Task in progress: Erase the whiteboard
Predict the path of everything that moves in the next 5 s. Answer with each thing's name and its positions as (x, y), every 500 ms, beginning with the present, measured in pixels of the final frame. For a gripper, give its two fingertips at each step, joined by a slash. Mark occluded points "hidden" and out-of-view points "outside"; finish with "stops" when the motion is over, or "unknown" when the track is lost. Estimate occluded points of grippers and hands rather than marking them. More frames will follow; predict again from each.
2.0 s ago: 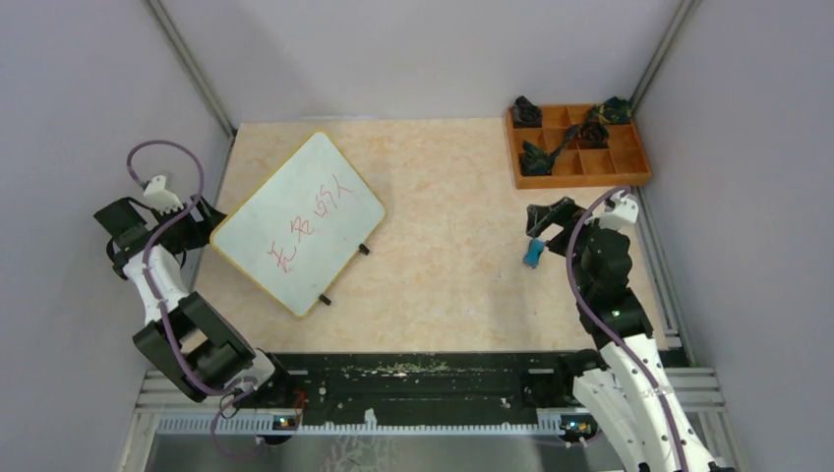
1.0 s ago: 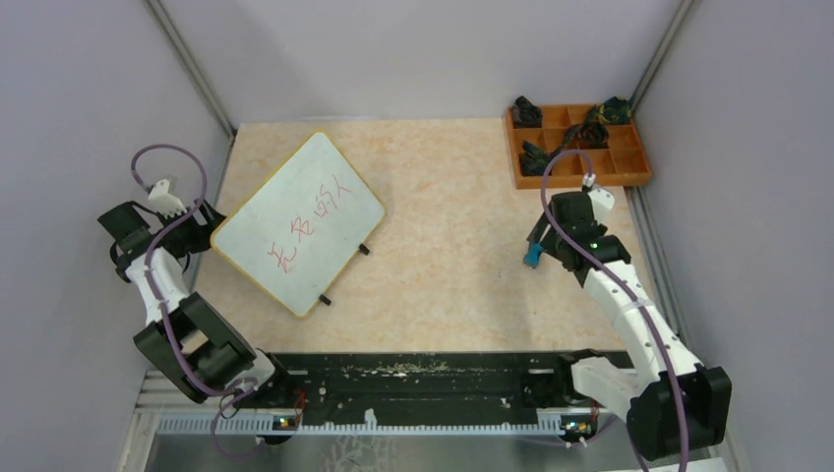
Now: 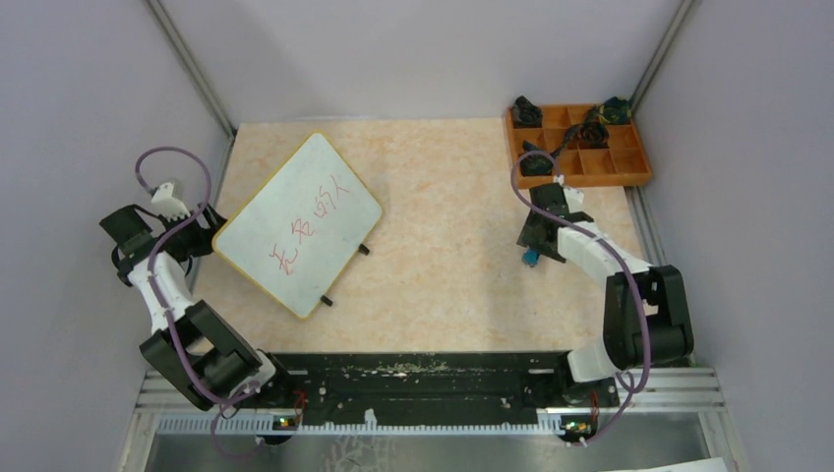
blue eraser: (533, 253) (533, 253) (533, 253) (533, 253) (534, 253) (528, 244) (513, 216) (504, 218) (500, 219) (490, 216) (462, 203)
robot's left gripper: (218, 232)/(241, 226) (216, 232)/(240, 226) (215, 232)/(240, 226) (216, 232)/(240, 226) (216, 232)/(240, 226) (216, 232)/(240, 226) (210, 223)/(238, 222) (175, 200)/(207, 201) (177, 212)/(207, 218) (207, 237)/(232, 244) (212, 244)/(226, 249)
robot's right gripper: (530, 244)/(554, 254) (528, 242)/(549, 250) (528, 242)/(546, 249) (527, 242)/(544, 249) (531, 252)/(542, 256) (531, 245)/(533, 246) (511, 212)/(514, 213) (502, 218)/(506, 218) (501, 218)/(505, 218) (489, 219)/(492, 219) (460, 202)/(463, 201)

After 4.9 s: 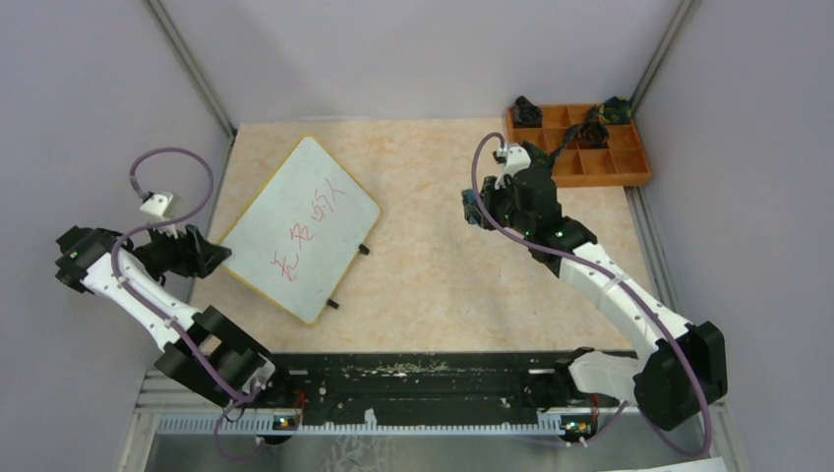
blue eraser: (470, 206) (437, 196) (411, 193) (404, 190) (398, 186) (391, 194) (380, 184) (365, 185) (351, 183) (336, 193) (328, 200)
robot's right gripper: (470, 206)/(473, 205) (438, 196)/(441, 195) (410, 196)/(413, 194) (402, 191)/(405, 190) (398, 187)/(401, 185) (391, 196)/(393, 194) (379, 186)/(381, 184) (363, 187)/(365, 185) (347, 179)/(349, 177) (334, 198)/(336, 196) (327, 204)/(328, 202)

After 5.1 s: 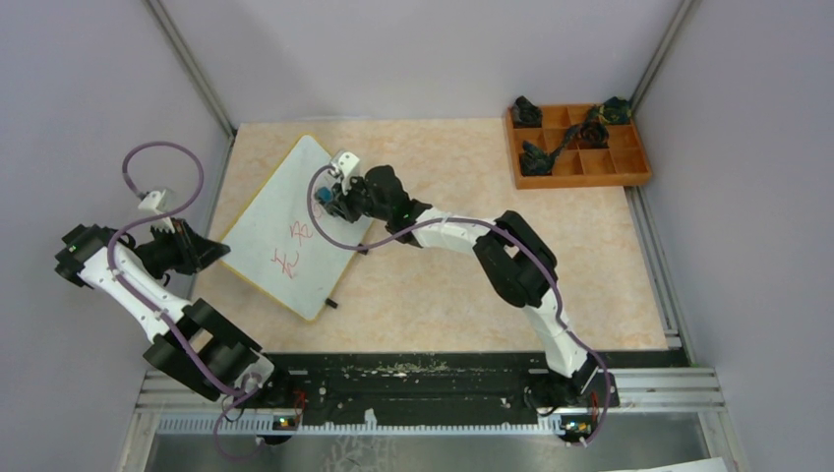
blue eraser: (327, 201) (340, 171) (327, 185) (303, 212) (322, 175) (326, 175) (322, 184) (338, 166) (340, 163) (340, 174) (328, 198)
robot's right gripper: (327, 202)/(329, 200) (340, 173)/(342, 171) (332, 177)/(334, 175) (304, 215)/(306, 212) (327, 173)/(329, 171) (325, 178)/(327, 176) (319, 190)/(321, 188) (323, 178)/(325, 175) (343, 165)/(345, 163) (341, 179)/(342, 177) (333, 197)/(335, 195)

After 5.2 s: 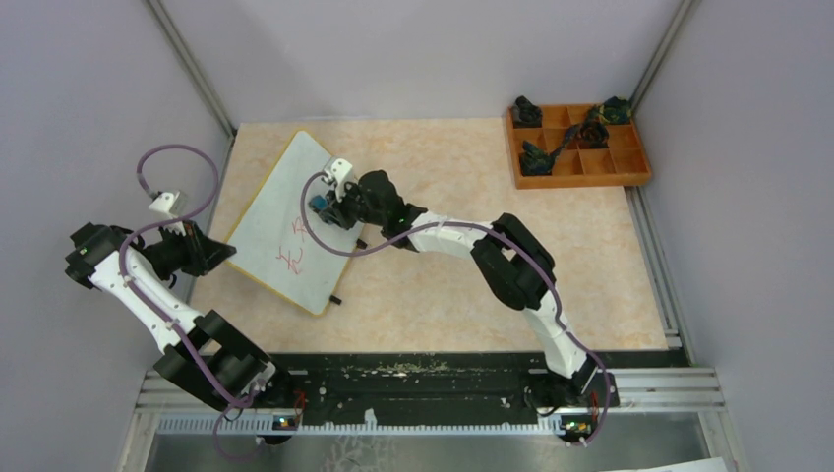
blue eraser: (322, 209) (314, 209) (325, 187) (317, 198) (300, 222) (291, 236) (326, 192) (304, 227) (278, 258) (296, 233) (326, 206)
robot's right gripper: (321, 212)/(322, 209) (302, 228)/(304, 225) (331, 180)/(334, 178) (317, 198)/(319, 196) (286, 252)/(287, 249) (293, 236)/(295, 233) (327, 191)/(329, 188) (303, 231)/(305, 228) (277, 265)/(278, 262) (304, 221)/(306, 218) (328, 209)/(330, 207)

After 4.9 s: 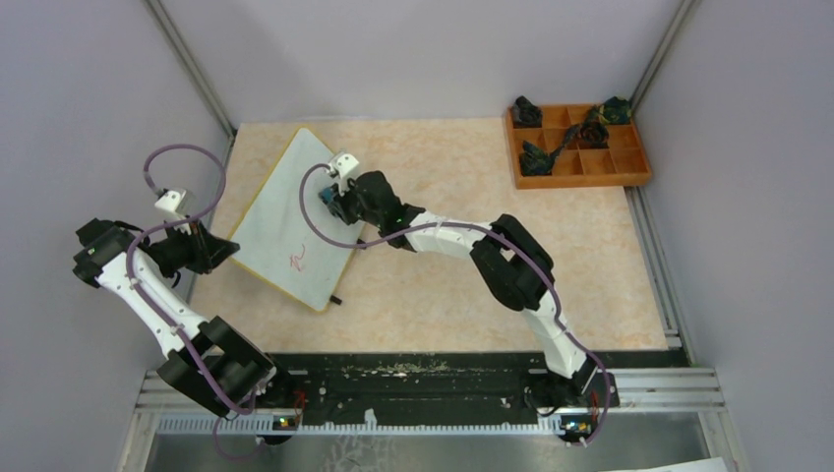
blue eraser: (330, 201) (305, 233) (291, 250) (335, 229) (323, 236) (287, 258) (296, 263) (309, 255) (305, 263) (305, 267) (315, 239)
robot's right gripper: (330, 204)/(332, 202) (298, 243)/(300, 240) (290, 254)/(292, 251) (348, 222)/(351, 220) (324, 239)/(326, 237) (280, 269)/(282, 266) (302, 261)/(304, 259) (310, 257)/(312, 255) (304, 267)/(307, 265) (302, 274)/(304, 271) (324, 241)/(326, 239)

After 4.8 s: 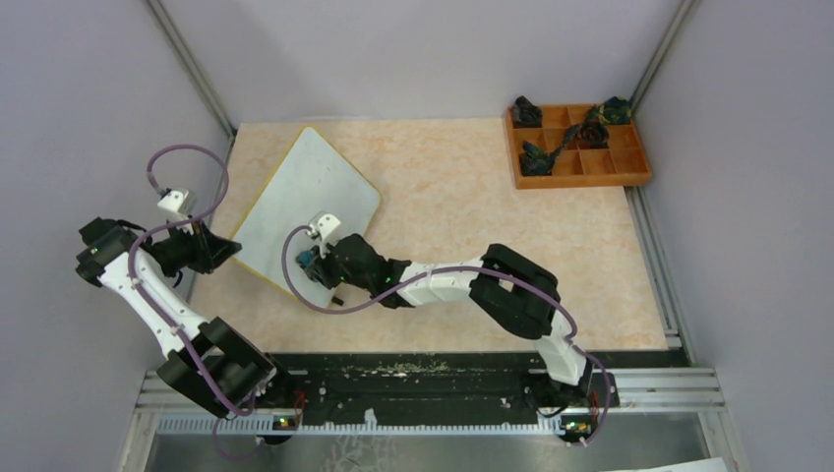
blue eraser: (308, 265) (326, 198) (320, 172) (341, 160) (325, 171) (309, 177) (336, 175) (316, 168) (331, 161) (321, 168) (328, 162)
robot's right gripper: (310, 264)/(312, 262) (338, 197)/(340, 195) (315, 173)/(318, 172) (346, 159)/(348, 158) (330, 175)/(333, 173) (316, 176)/(319, 174) (342, 177)/(345, 176) (312, 172)/(315, 169) (333, 165)/(336, 163) (319, 175)/(321, 173) (327, 167)/(329, 165)

